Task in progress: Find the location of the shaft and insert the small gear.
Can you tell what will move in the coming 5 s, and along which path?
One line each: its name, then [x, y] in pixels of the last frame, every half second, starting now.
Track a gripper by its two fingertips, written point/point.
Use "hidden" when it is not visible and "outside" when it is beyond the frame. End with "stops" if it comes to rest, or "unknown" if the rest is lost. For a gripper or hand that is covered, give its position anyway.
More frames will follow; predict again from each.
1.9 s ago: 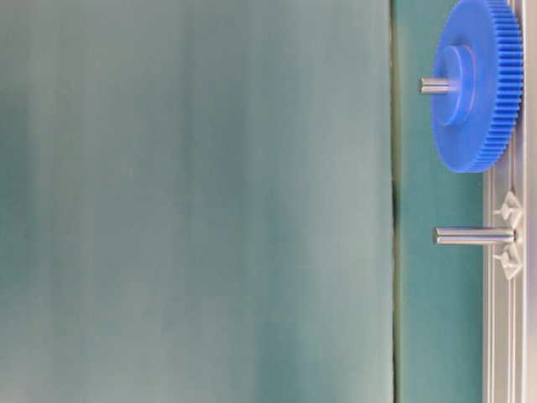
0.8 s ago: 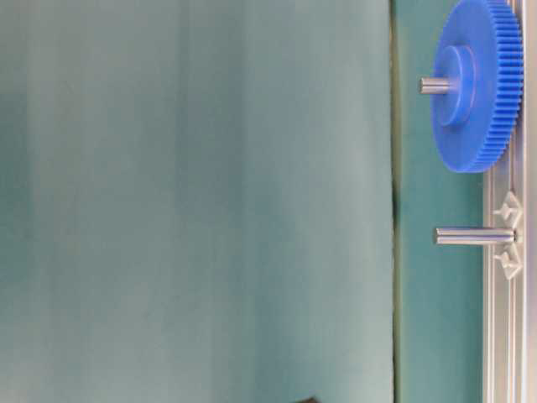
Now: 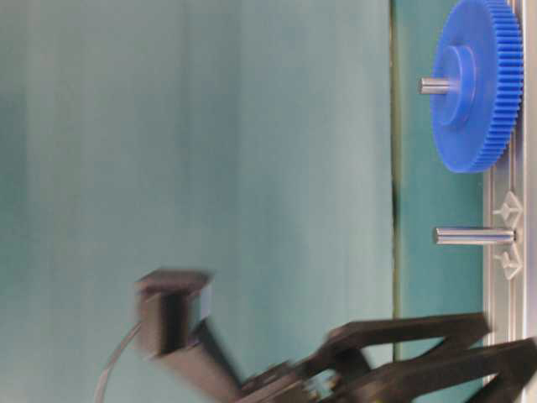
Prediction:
small blue gear: hidden hidden hidden hidden hidden hidden [409, 259] [425, 241] [434, 228] [432, 221] [432, 238]
black robot gripper: [534, 351]/[487, 324] [535, 323]/[535, 296] [535, 321]/[535, 297] [535, 319]/[535, 299] [524, 313]/[522, 296] [454, 287]/[442, 277] [401, 263]/[381, 258] [420, 241]/[398, 239] [430, 225]/[408, 225] [429, 218]/[407, 218] [430, 238]/[409, 236]

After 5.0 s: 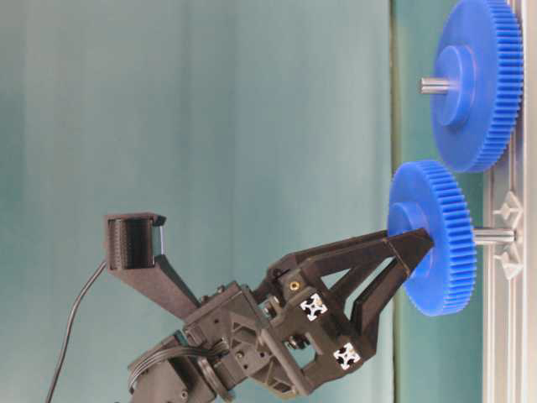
black robot gripper: [430, 238]/[409, 236] [430, 231]/[408, 231] [430, 232]/[409, 232] [430, 231]/[409, 232] [425, 229]/[405, 230] [416, 229]/[398, 231] [425, 241]/[405, 241] [430, 245]/[409, 244] [429, 250]/[409, 248] [428, 264]/[408, 259] [431, 271]/[409, 263]

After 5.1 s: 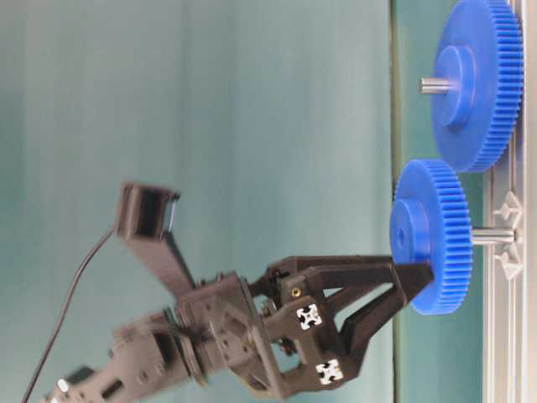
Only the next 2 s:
small blue gear: [432, 237] [432, 237] [468, 237] [486, 236] [494, 236]
black robot gripper: [431, 272]/[409, 264] [418, 248]/[384, 239] [447, 244]/[412, 236] [396, 243]/[368, 238] [352, 242]/[331, 240]

